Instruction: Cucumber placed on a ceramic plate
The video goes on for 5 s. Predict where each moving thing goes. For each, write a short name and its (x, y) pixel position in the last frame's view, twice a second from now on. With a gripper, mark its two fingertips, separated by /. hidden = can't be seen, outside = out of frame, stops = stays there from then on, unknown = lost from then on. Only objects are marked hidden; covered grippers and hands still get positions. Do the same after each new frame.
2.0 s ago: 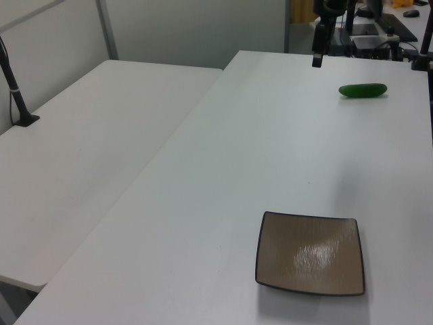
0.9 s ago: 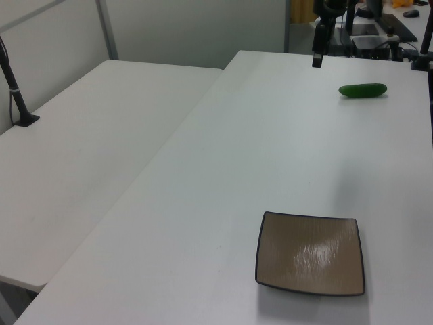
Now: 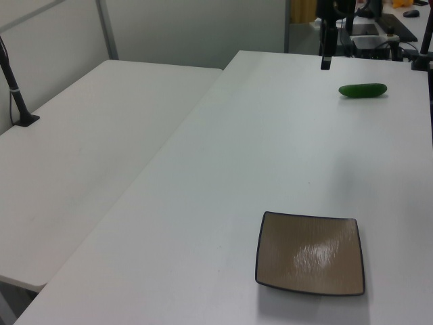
gripper: (323, 58)/(325, 70) (327, 52)/(329, 64) (336, 41)/(335, 53) (348, 35)/(349, 46) (351, 42)/(352, 54) (360, 53)/(361, 65) (364, 61)/(365, 74) (364, 73)/(364, 87) (366, 83)/(366, 96) (366, 89)/(366, 96) (366, 90)/(366, 96)

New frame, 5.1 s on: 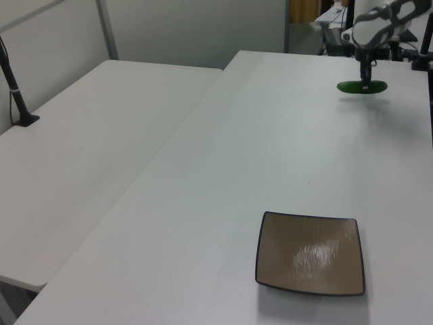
green cucumber: (362, 87) (357, 62) (343, 56) (330, 73) (321, 116) (304, 180) (293, 233) (296, 253) stops
gripper: (365, 87)/(365, 93) (359, 63)/(360, 69) (345, 58)/(347, 64) (332, 76)/(334, 82) (325, 114)/(326, 122) (307, 180)/(307, 190) (297, 232)/(296, 243) (300, 247)/(299, 261) (297, 220)/(294, 245) (306, 135)/(298, 154) (334, 70)/(318, 83)

